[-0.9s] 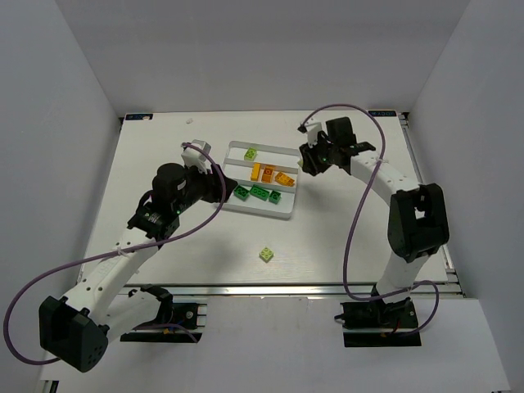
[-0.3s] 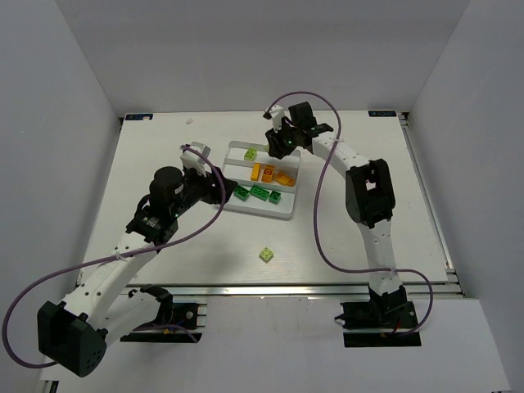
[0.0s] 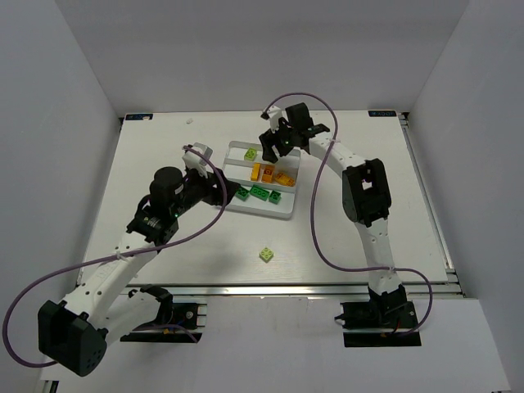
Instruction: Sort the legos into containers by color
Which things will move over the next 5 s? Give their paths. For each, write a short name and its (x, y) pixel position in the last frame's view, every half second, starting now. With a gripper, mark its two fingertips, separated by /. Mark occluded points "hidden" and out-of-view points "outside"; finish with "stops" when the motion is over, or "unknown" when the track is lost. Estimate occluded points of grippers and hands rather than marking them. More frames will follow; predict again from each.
lime square lego brick: (266, 255) (266, 255) (266, 255) (266, 255) hidden hidden hidden hidden (256, 156) stops
robot's left gripper: (223, 176)/(240, 184) (249, 194)/(252, 196) (254, 235)/(268, 241) (257, 242)/(274, 252) (260, 247)/(273, 256) (268, 240)/(276, 245) (277, 152)/(286, 155) (269, 143)/(277, 143) (257, 144)/(270, 144) (249, 139)/(260, 140) (231, 179)/(247, 184)
robot's right gripper: (264, 158)/(276, 147) (311, 158)/(314, 156) (313, 212)/(327, 197) (315, 209)/(329, 192) (316, 209)/(329, 192) (316, 209)/(329, 192) (327, 198)/(327, 198) (328, 195)/(328, 195) (327, 197)/(332, 192) (340, 188)/(361, 183) (354, 158)/(377, 152)

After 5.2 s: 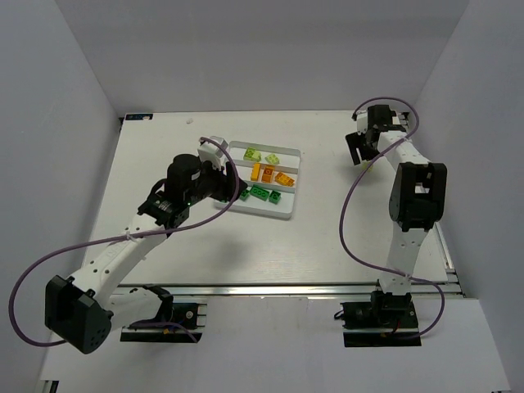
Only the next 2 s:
lime lego brick: (368, 167) (369, 166) hidden hidden (289, 160)
robot's right gripper: (358, 163)/(377, 157) (366, 170)/(377, 167) (348, 173)/(355, 169) (292, 144)/(298, 139) (277, 159)/(290, 150)

